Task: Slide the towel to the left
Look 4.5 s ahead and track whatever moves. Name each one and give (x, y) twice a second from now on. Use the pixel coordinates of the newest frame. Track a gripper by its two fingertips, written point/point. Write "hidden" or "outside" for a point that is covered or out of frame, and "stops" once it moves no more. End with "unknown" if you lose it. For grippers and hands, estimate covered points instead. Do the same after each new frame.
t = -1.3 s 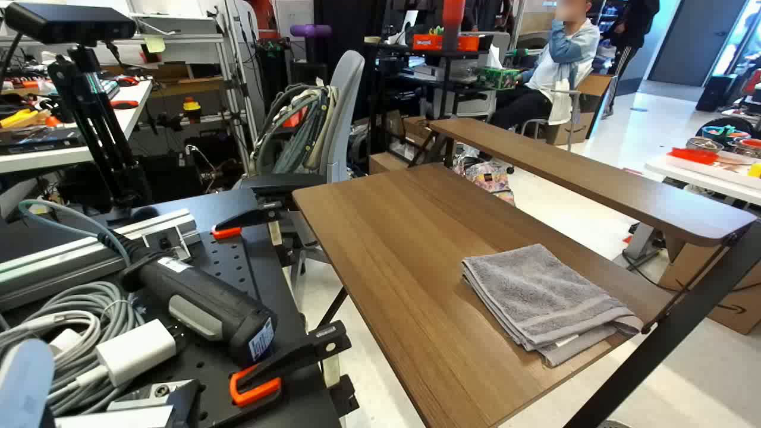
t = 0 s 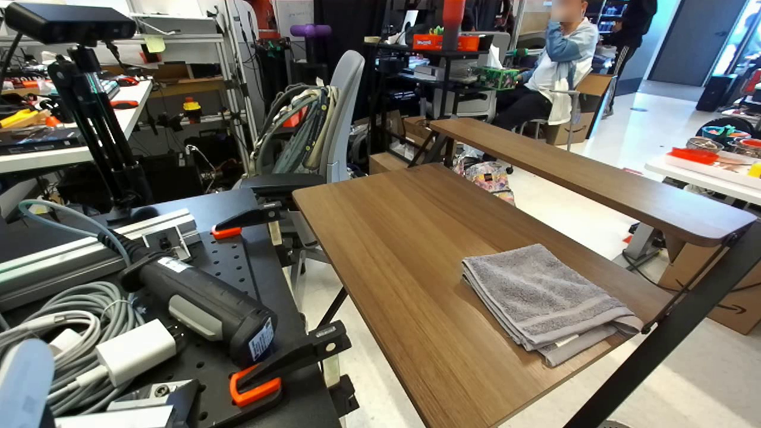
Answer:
folded grey towel: (548, 300) (548, 300) (548, 300) (548, 300) (548, 300) (548, 300) (547, 300) (531, 289) (490, 262) (455, 241)
black robot gripper: outside outside (439, 65)/(417, 48) (505, 159)/(487, 121) (538, 217)/(523, 172) (559, 263)/(548, 215) (561, 299)/(552, 252) (533, 302)/(520, 260) (496, 278)/(477, 242) (461, 258)/(442, 226)

